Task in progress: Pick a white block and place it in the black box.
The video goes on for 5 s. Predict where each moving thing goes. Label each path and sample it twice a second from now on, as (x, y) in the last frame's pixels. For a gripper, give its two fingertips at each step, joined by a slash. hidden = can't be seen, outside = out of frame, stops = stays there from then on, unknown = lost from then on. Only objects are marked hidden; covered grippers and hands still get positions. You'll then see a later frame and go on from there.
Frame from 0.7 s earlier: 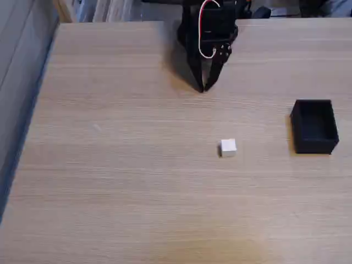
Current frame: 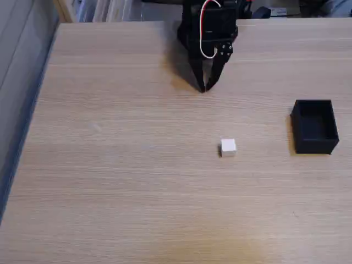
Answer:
gripper: (206, 90)/(206, 90) (206, 90)/(206, 90) (206, 90)/(206, 90) (206, 87)/(206, 87) (214, 86)/(214, 86) (218, 103)/(220, 103) (219, 115)/(242, 115) (215, 131)/(241, 130) (215, 144)/(242, 144) (215, 150)/(241, 150) (218, 151)/(236, 151)

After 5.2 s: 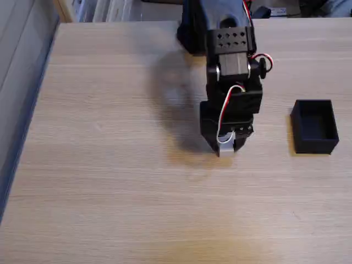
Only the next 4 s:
white block: (226, 147) (254, 126) (282, 105) (310, 84) (314, 102) (318, 118) stops
gripper: (218, 153)/(233, 152) (217, 137)/(227, 136) (250, 79)/(259, 76) (301, 96)/(309, 91) (309, 123)/(317, 119) (313, 124)/(335, 117) (243, 106)/(243, 106) (212, 85)/(212, 85) (209, 90)/(209, 90)

